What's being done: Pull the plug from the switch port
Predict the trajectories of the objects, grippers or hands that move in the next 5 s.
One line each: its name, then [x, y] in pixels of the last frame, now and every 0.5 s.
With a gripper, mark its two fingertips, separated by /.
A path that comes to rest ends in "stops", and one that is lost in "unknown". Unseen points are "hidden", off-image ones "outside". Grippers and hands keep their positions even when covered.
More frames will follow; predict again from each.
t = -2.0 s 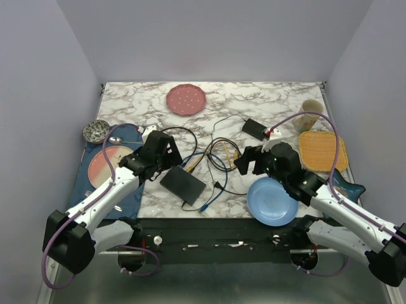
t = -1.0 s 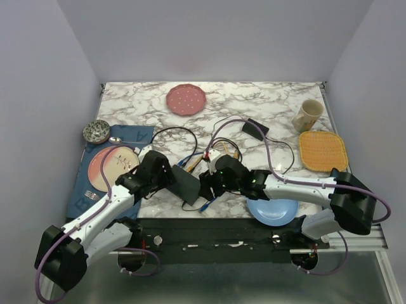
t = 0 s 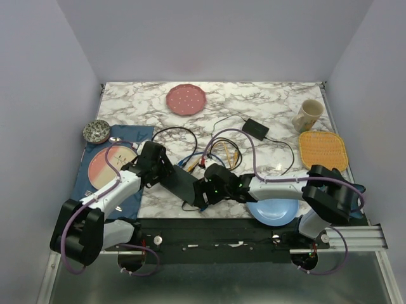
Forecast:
black network switch: [183, 185] [184, 181] [195, 167] [201, 159] [201, 159] [202, 158] [200, 157] stops
blue ethernet cable: [211, 177] [211, 174] [212, 155] [213, 138] stops
yellow ethernet cable: [216, 155] [215, 151] [209, 132] [204, 123] stops
coiled black cable: [221, 155] [220, 151] [214, 131] [207, 123] [207, 123] [209, 122] stops
short black cable: [178, 139] [176, 138] [172, 130] [168, 129] stops
robot's left gripper: [161, 178]/[174, 171] [166, 175]/[175, 170] [179, 163]/[184, 159] [181, 156]/[188, 152] [181, 164]/[189, 159] [185, 160]/[192, 155] [181, 155]/[189, 151] [170, 141]/[186, 133] [196, 168]/[206, 163] [204, 169]/[210, 164] [207, 173]/[211, 170]
robot's right gripper: [195, 202]/[208, 196] [196, 189]/[203, 187] [208, 165]/[214, 166] [210, 145]/[217, 145] [213, 154]/[221, 154] [212, 156]/[219, 157] [208, 159]/[215, 159] [211, 154]/[220, 153] [207, 161]/[207, 161] [209, 156]/[209, 156] [209, 155]/[209, 155]

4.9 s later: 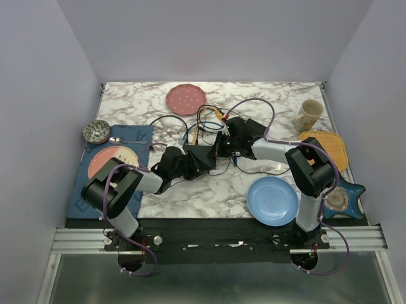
black network switch: [197, 157] [197, 157] [197, 157] [197, 157] [197, 157] [197, 157] [196, 156] [194, 154] [191, 154] [188, 153] [188, 153]
robot's left gripper: [206, 171]/[211, 168] [207, 171]/[214, 168] [203, 173]/[210, 171] [204, 171]/[210, 170] [209, 170]/[209, 170] [209, 170]/[209, 170] [209, 170]/[209, 170] [207, 169]/[207, 169] [205, 169]/[205, 169] [208, 179]/[208, 179] [198, 169]/[198, 169]
robot's right gripper: [209, 155]/[209, 155] [209, 155]/[209, 155] [209, 155]/[209, 155] [209, 155]/[209, 155] [209, 155]/[209, 155] [215, 162]/[222, 163] [213, 162]/[217, 163] [212, 161]/[212, 161] [210, 160]/[210, 160] [209, 157]/[209, 157] [216, 146]/[227, 149]

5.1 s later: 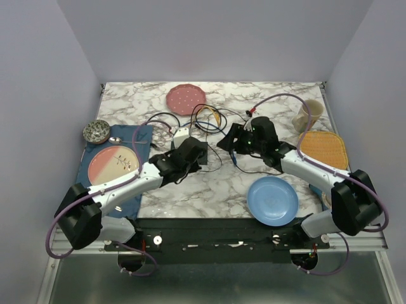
robot's left gripper: [195, 163]/[195, 163] [188, 113]/[188, 113] [166, 115]/[168, 113] [157, 134]/[171, 122] [165, 160]/[181, 150] [160, 163]/[175, 153] [158, 170]/[173, 160] [158, 168]/[173, 158] [160, 170]/[175, 160] [163, 170]/[177, 160] [164, 172]/[179, 162]
robot's right gripper: [218, 144]/[229, 146] [224, 155]/[235, 156] [224, 158]/[236, 159] [218, 150]/[227, 151] [199, 143]/[207, 145] [188, 147]/[196, 150] [187, 147]/[188, 147] [201, 135]/[201, 135] [253, 112]/[253, 112] [282, 79]/[283, 80] [255, 97]/[263, 101]

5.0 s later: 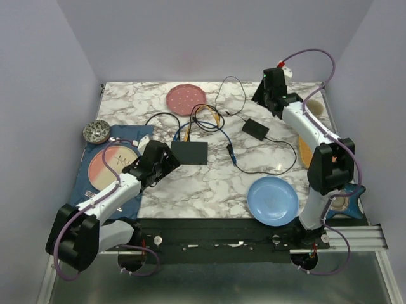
black network switch: [188, 153] [188, 153] [188, 153] [189, 154] [191, 156] [194, 157] [195, 158] [195, 158] [179, 144] [177, 143] [176, 143]
blue ethernet cable: [209, 136] [209, 136] [209, 136] [220, 139] [230, 148] [240, 161] [245, 168] [245, 168] [230, 171] stops
yellow ethernet cable: [203, 120] [203, 120] [203, 120] [215, 127] [226, 141] [237, 160] [242, 169] [242, 169] [217, 170] [215, 170] [214, 170]
coiled black cable: [207, 120] [207, 120] [207, 120] [220, 126] [231, 140] [241, 161] [246, 171] [246, 171] [224, 173] [221, 173] [220, 174]
short black cable: [162, 125] [162, 125] [162, 125] [174, 125] [193, 128] [219, 133] [231, 135] [231, 135] [225, 134] stops
robot's left gripper: [164, 172]/[179, 162] [173, 173]/[177, 170] [179, 169]/[179, 169] [181, 166]/[181, 165] [182, 166]/[185, 165] [176, 156]/[180, 155] [202, 176]/[205, 176] [208, 174]/[211, 173] [179, 165]/[183, 163] [171, 160]/[174, 158] [158, 159]/[163, 155]
robot's right gripper: [255, 97]/[263, 101] [214, 124]/[214, 124] [198, 132]/[198, 132] [204, 149]/[204, 149] [210, 168]/[210, 168] [205, 168]/[206, 168] [228, 145]/[230, 145] [229, 152]/[232, 152] [237, 148]/[251, 151] [237, 155]/[249, 157] [211, 131]/[217, 132]

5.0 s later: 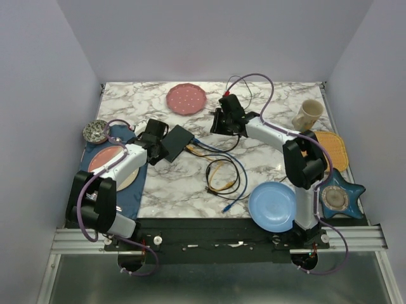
black network switch: [176, 143] [176, 143] [188, 136] [188, 137] [189, 136] [189, 136] [189, 136] [189, 139] stops
blue ethernet cable: [227, 172] [227, 172] [204, 192] [189, 196] stops
yellow ethernet cable: [214, 170] [214, 170] [203, 179] [186, 179] [185, 179] [186, 178] [185, 182] stops
coiled black cable: [220, 174] [220, 174] [208, 184] [193, 187] [192, 187] [193, 186] [191, 194] [187, 192] stops
short black cable: [224, 135] [224, 135] [228, 164] [227, 171] [227, 171] [228, 169] [227, 170] stops
robot's left gripper: [158, 159]/[163, 155] [161, 164]/[165, 161] [168, 154]/[173, 151] [171, 156]/[175, 153] [188, 168]/[193, 166] [197, 171]/[200, 169] [193, 182]/[196, 180] [177, 162]/[190, 157] [185, 144]/[193, 139] [190, 138]/[193, 136] [190, 138]/[193, 136]
robot's right gripper: [211, 131]/[217, 132] [210, 146]/[212, 146] [206, 162]/[209, 163] [208, 172]/[212, 173] [219, 151]/[226, 152] [209, 159]/[216, 160] [206, 178]/[211, 178] [211, 165]/[221, 167] [209, 152]/[219, 156] [205, 151]/[211, 154] [204, 150]/[208, 153]

